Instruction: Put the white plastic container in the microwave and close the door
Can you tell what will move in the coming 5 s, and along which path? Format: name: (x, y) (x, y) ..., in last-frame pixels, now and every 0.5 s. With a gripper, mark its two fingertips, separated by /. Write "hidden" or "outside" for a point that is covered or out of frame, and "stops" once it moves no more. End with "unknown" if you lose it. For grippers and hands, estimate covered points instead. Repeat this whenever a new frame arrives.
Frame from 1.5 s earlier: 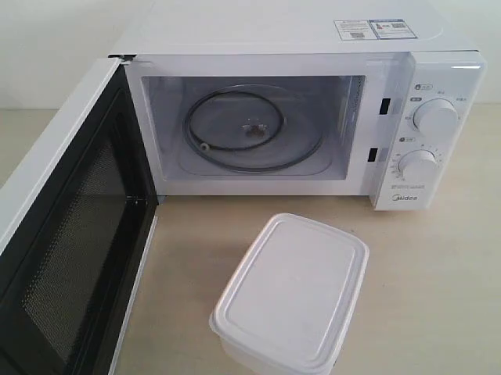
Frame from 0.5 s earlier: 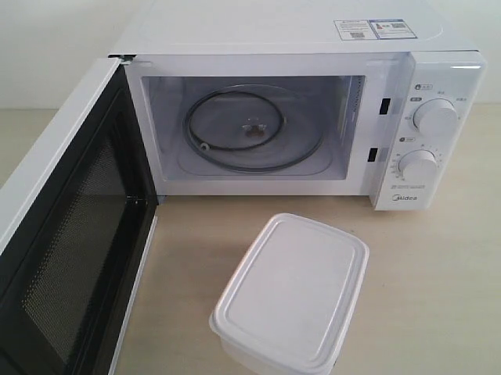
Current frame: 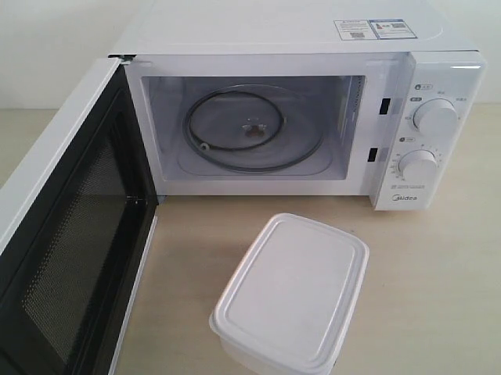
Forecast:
robot's right gripper: outside outside outside outside outside outside outside outside outside outside (405, 203)/(405, 203)

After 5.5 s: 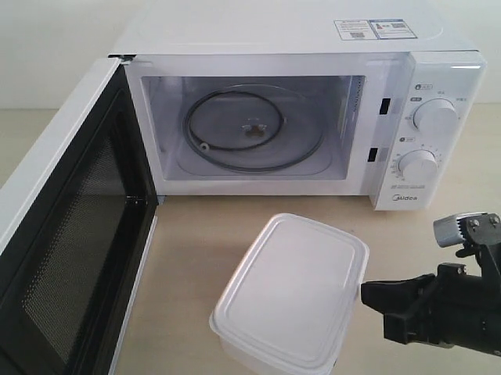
white plastic container: (289, 298) (286, 297) (254, 287) (241, 284) stops
robot's right gripper: (362, 290)/(362, 290) (367, 309)/(367, 309) (315, 270)/(315, 270) (335, 254)/(335, 254) (321, 274)/(321, 275) (308, 274)/(328, 284) (288, 289)/(309, 302) (279, 284)/(299, 297) (278, 282)/(298, 296) (287, 287)/(292, 291) (287, 287)/(292, 290)

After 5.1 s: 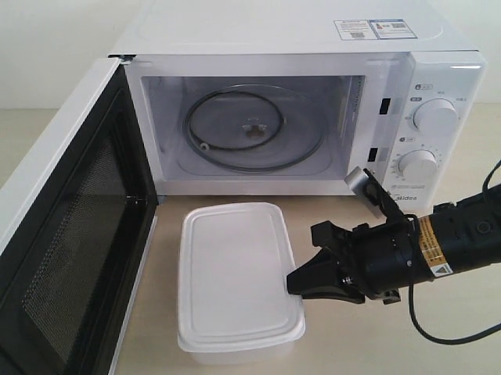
white plastic container: (239, 283) (237, 261) (236, 239) (236, 229) (225, 222) (248, 176) (260, 140) (248, 128) (243, 121) (246, 122) (247, 126)
robot's right gripper: (287, 285)/(292, 288) (285, 246)/(290, 250) (285, 240)/(289, 244) (285, 239)/(289, 243) (281, 230)/(285, 234) (279, 191)/(283, 196) (297, 157)/(299, 163) (265, 140)/(267, 147) (253, 133)/(255, 139) (260, 132)/(263, 138) (254, 118)/(267, 150)

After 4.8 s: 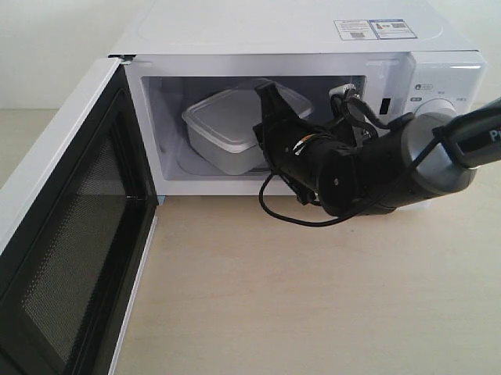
robot's right gripper: (258, 127)/(264, 142) (248, 134)/(264, 166) (244, 153)/(275, 173) (243, 194)/(243, 194) (237, 175)/(237, 175) (225, 151)/(225, 151) (226, 167)/(226, 167) (367, 203)/(367, 203) outside outside outside

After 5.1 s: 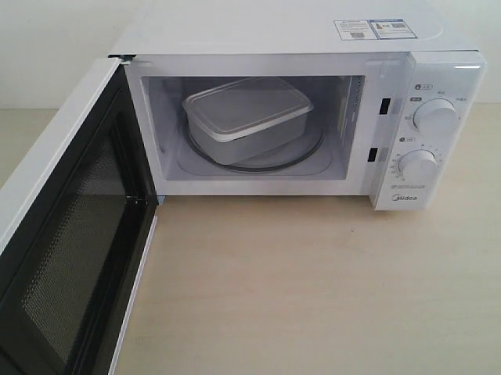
microwave door: (74, 241) (74, 241) (74, 241) (74, 241) (74, 241) (74, 241) (78, 242) (97, 248) (121, 250) (225, 216) (268, 174)
robot's left gripper: outside outside outside outside outside outside outside (11, 233)/(14, 234) (64, 196)/(66, 196) (175, 182)/(177, 183) (182, 140)/(185, 141)
robot's right gripper: outside outside outside outside outside outside outside outside outside outside (435, 103)/(435, 103)

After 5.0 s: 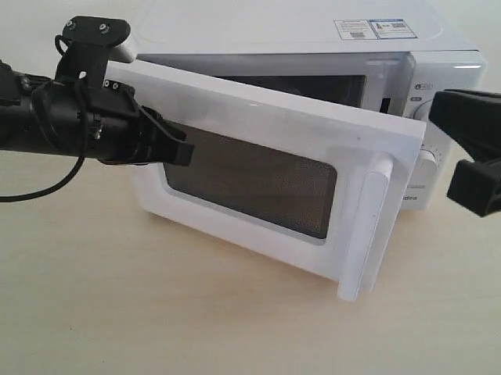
microwave door: (268, 174) (265, 153) (263, 139) (263, 139) (263, 139) (263, 139) (263, 139) (262, 137) stops
robot's left gripper: (182, 140)/(185, 141) (180, 122)/(183, 123) (189, 115)/(192, 116) (185, 108)/(188, 109) (180, 112)/(183, 113) (92, 151)/(95, 153) outside outside stops
robot's right gripper: (435, 103)/(435, 103) (400, 132)/(400, 132) (373, 160)/(373, 160) (392, 140)/(392, 140) (355, 120)/(355, 120) (356, 98)/(356, 98) (366, 89)/(367, 89) (336, 100)/(336, 100) (348, 98)/(348, 98) (347, 62)/(347, 62) (375, 122)/(375, 121)

